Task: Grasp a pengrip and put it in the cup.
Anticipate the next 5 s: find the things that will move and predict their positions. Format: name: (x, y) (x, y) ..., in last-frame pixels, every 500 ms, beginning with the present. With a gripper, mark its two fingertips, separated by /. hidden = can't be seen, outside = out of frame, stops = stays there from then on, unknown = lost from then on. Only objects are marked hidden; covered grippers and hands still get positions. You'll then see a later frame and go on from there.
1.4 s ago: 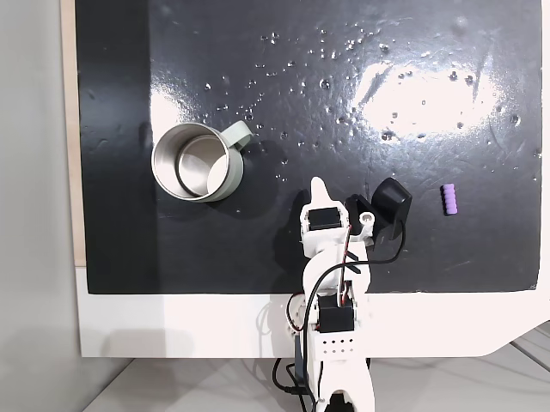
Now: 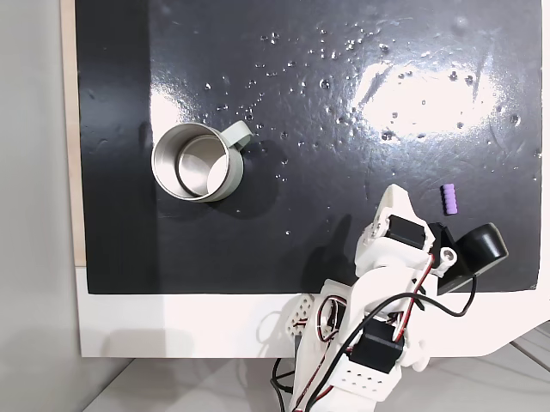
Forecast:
purple pen grip: (449, 199) (449, 199) (449, 199) (450, 199) (451, 199) (450, 199) (446, 196) (426, 181) (340, 154) (247, 142) (191, 148)
gripper: (397, 186)/(397, 186) (442, 212)/(442, 211) (462, 222)/(489, 211) (456, 217)/(494, 200) (441, 210)/(476, 190) (438, 210)/(459, 197) (438, 211)/(438, 210) (434, 186)/(435, 185) (341, 151)/(341, 149) (257, 136)/(257, 135) (196, 142)/(196, 141)

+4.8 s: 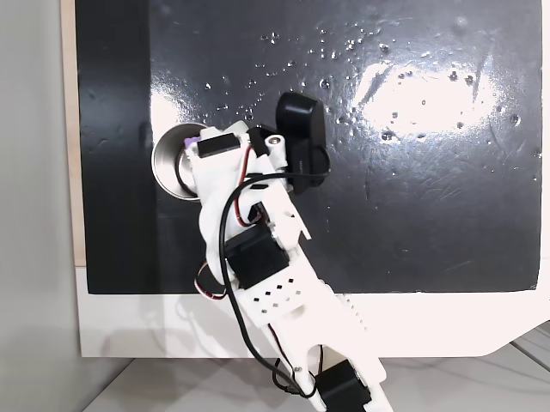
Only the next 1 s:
purple pen grip: (203, 139) (179, 156) hidden
gripper: (210, 137)/(210, 136) (185, 151)/(184, 150) (188, 156)/(171, 119)

